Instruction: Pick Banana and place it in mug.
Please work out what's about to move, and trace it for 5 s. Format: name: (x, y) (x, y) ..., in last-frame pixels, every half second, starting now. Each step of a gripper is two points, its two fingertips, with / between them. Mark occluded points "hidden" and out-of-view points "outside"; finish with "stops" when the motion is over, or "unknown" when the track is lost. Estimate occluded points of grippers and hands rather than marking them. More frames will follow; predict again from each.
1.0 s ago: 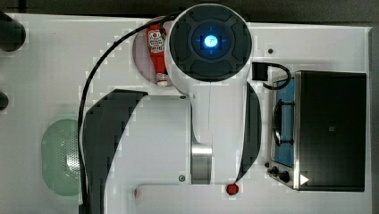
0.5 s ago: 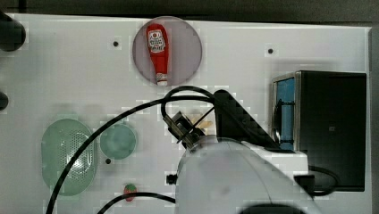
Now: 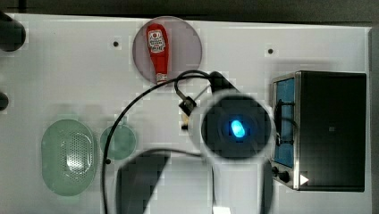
peeled yellow banana: (197, 123) hidden hidden hidden hidden hidden hidden hidden hidden (123, 142) hidden
gripper: (220, 140)/(193, 113) (213, 141)/(189, 126) (211, 130)/(187, 120) (210, 127)/(188, 117) (200, 128)/(182, 122) (201, 126)/(190, 122) (203, 126)/(192, 121) (209, 129)/(194, 122) (176, 119)/(160, 112) (119, 138)/(106, 131) (114, 140)/(103, 133)

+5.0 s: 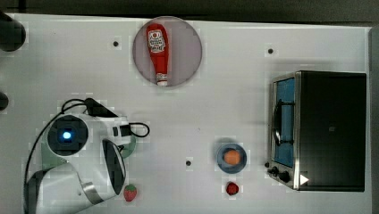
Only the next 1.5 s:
gripper: (113, 140)/(102, 132) (130, 150)/(115, 136) (129, 142)/(109, 124) (141, 125)/(113, 99)

